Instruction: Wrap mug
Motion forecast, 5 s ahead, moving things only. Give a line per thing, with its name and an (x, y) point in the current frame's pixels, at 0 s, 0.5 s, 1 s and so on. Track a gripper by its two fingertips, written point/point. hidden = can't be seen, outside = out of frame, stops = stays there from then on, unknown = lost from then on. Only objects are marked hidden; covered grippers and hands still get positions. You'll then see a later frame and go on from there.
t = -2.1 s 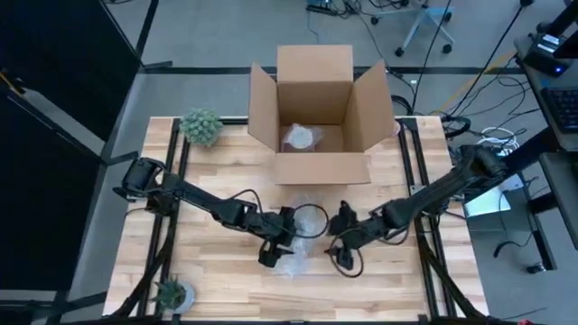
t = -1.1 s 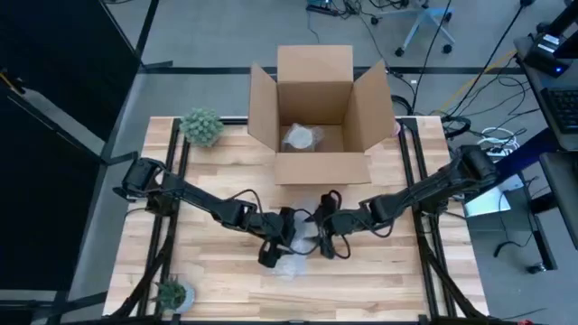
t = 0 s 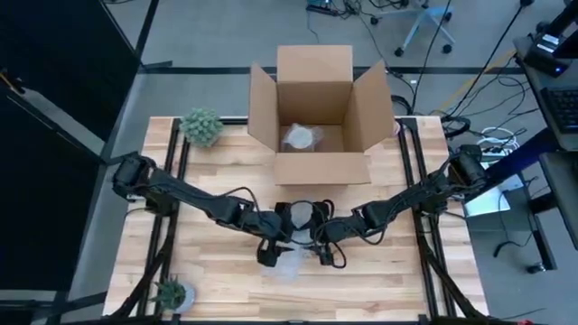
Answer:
left gripper: (295, 250)/(300, 230) (299, 251)/(304, 230) (300, 251)/(305, 230) (299, 252)/(305, 231) (297, 253)/(303, 231) (297, 253)/(303, 232) (297, 253)/(303, 233) (296, 253)/(302, 233) (294, 253)/(301, 233) (290, 252)/(296, 231) (278, 246)/(283, 226)
right gripper: (302, 247)/(298, 229) (307, 240)/(305, 222) (306, 226)/(310, 210) (296, 229)/(300, 213) (290, 236)/(292, 219) (292, 238)/(293, 221) (296, 238)/(296, 222) (294, 243)/(294, 226) (292, 249)/(291, 230) stops

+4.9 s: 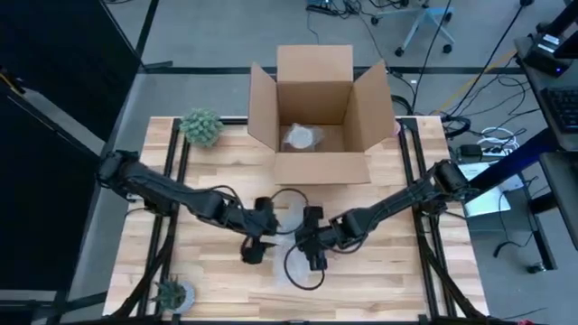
left gripper: (277, 245)/(283, 225) (282, 252)/(284, 232) (292, 246)/(295, 227) stops

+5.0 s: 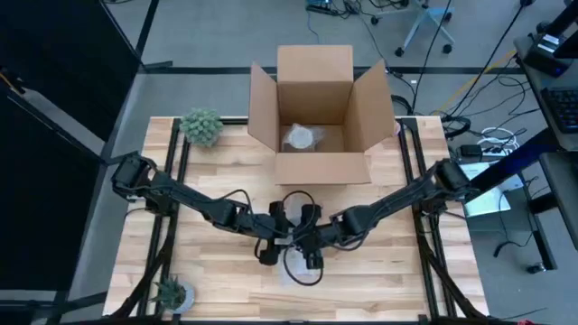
right gripper: (292, 246)/(291, 230) (300, 243)/(298, 221) (303, 246)/(301, 223) (302, 252)/(299, 230) stops

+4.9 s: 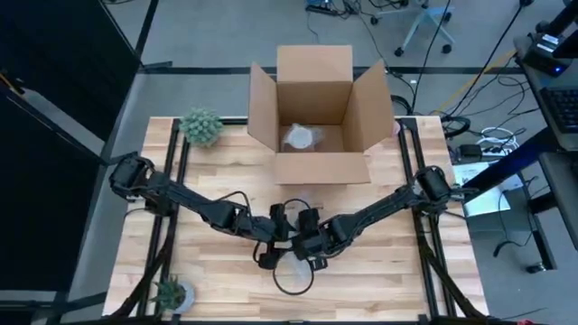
patterned mug: (297, 240) (313, 243) (322, 252) (334, 144) (323, 84) (316, 112) (314, 129) stops
bubble wrap sheet: (299, 239) (313, 243) (324, 264) (330, 143) (320, 87) (314, 115) (313, 130) stops
cardboard box: (319, 117) (319, 117) (319, 117) (319, 117) (319, 117) (317, 117) (306, 115) (298, 115) stops
bubble-wrapped white cup: (302, 138) (302, 138) (302, 138) (302, 138) (302, 138) (299, 138) (289, 137) (281, 137) stops
left gripper: (294, 249)/(298, 229) (275, 249)/(277, 228) (271, 249)/(271, 230) (275, 239)/(274, 219) (277, 235)/(275, 215) (277, 235)/(275, 215) (277, 235)/(275, 215) (277, 235)/(275, 215) (276, 234)/(275, 215) (271, 229)/(270, 213) (253, 216)/(253, 208)
right gripper: (295, 248)/(294, 232) (308, 253)/(305, 236) (322, 272)/(322, 238) (331, 169)/(338, 129) (316, 105)/(329, 79) (308, 122)/(318, 101) (307, 138)/(316, 117) (302, 140)/(314, 118) (306, 130)/(317, 109) (338, 135)/(345, 118) (361, 153)/(363, 146)

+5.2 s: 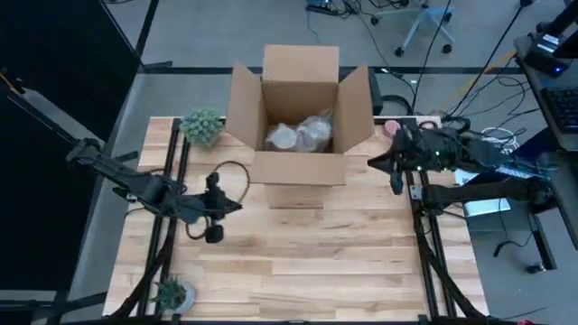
left gripper: (242, 208)/(242, 205) (224, 200)/(224, 199) (222, 198)/(222, 196) (224, 201)/(224, 199) (223, 203)/(223, 201) (222, 205)/(222, 204) (226, 206)/(226, 204) (228, 198)/(228, 196) stops
right gripper: (368, 163)/(368, 162) (354, 182)/(354, 180) (355, 186)/(355, 184) (357, 185)/(357, 183) (360, 183)/(360, 181) (362, 191)/(362, 190) stops

